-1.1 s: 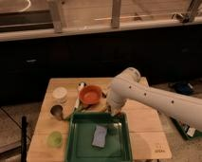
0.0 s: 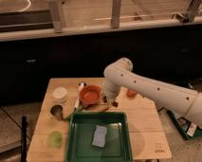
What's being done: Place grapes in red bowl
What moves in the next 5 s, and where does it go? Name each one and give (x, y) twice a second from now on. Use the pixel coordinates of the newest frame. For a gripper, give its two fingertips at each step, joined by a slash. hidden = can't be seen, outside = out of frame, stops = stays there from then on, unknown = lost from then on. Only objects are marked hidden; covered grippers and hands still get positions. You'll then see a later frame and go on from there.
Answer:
dark red grapes: (110, 102) (106, 99) (103, 95) (101, 94) (97, 94) (94, 95) (90, 93) (87, 93) (88, 94) stops
robot's right gripper: (104, 102)/(103, 101) (100, 99)/(99, 98) (99, 98)/(98, 97) (96, 97)/(95, 96) (92, 98)/(91, 97) (89, 98)/(88, 98) (91, 99)/(81, 95) (94, 99)/(76, 92) stops

